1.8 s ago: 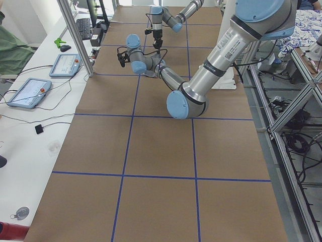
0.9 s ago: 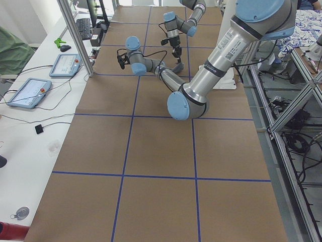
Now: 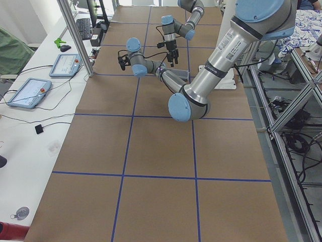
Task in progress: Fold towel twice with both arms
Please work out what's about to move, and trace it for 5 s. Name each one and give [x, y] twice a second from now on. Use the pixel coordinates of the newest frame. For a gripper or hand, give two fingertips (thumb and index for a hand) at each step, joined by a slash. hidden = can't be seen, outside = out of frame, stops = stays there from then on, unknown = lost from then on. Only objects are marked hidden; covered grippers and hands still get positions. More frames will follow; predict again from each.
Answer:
hand on the left: outside outside outside outside outside outside outside [36, 37]/[39, 41] [49, 45]/[53, 49] [50, 46]/[54, 50] [51, 47]/[55, 51]
hand on the right: outside outside outside outside outside outside outside [32, 44]/[35, 48] [42, 47]/[44, 51] [34, 34]/[35, 35] [27, 21]/[25, 19]
robot's left gripper: [139, 75]/[135, 64] [149, 74]/[145, 64] [167, 75]/[162, 65] [181, 79]/[176, 70] [187, 82]/[183, 73] [189, 82]/[185, 74] [189, 81]/[186, 75] [189, 80]/[186, 75] [187, 76]/[187, 76] [186, 69]/[186, 69] [176, 65]/[176, 65]
robot's right gripper: [171, 66]/[176, 63] [155, 52]/[161, 50] [146, 36]/[151, 34] [144, 31]/[148, 30] stops

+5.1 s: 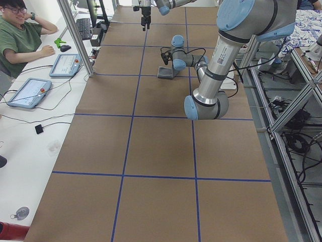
hand on the left: [51, 47]/[55, 51] [52, 47]/[55, 50] [52, 47]/[55, 50] [52, 47]/[55, 50] [52, 47]/[55, 50] [52, 47]/[55, 50] [41, 40]/[43, 41] [28, 31]/[29, 31] [18, 25]/[17, 23] [17, 26]/[16, 24] [16, 27]/[15, 25]
hand on the right: [25, 18]/[23, 15] [24, 20]/[22, 19] [24, 23]/[21, 22] stops
robot's left gripper: [173, 65]/[173, 65] [165, 68]/[165, 68] [163, 70]/[162, 70] [160, 70]/[160, 69] [159, 69]/[159, 69] [157, 71]/[154, 68] [156, 73]/[150, 64] stops

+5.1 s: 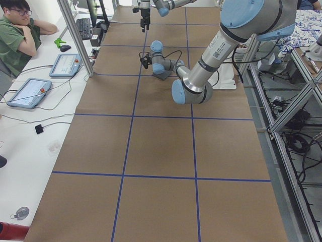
hand on the left: [16, 27]/[15, 25] [20, 27]/[19, 26] stops
robot's left gripper: [155, 71]/[149, 62] [148, 70]/[142, 61] [137, 71]/[133, 61] [122, 80]/[123, 69] [102, 90]/[110, 81] [97, 111]/[108, 103] [113, 143]/[124, 131] [135, 164]/[143, 149] [155, 168]/[161, 151] [162, 176]/[166, 159] [155, 174]/[159, 156]
robot's right gripper: [145, 33]/[149, 31] [144, 33]/[148, 31] [141, 32]/[144, 30] [139, 31]/[141, 28] [138, 27]/[139, 23] [140, 19]/[140, 14] [147, 8]/[147, 4] [153, 1]/outside outside [159, 1]/outside [159, 4]/[160, 1]

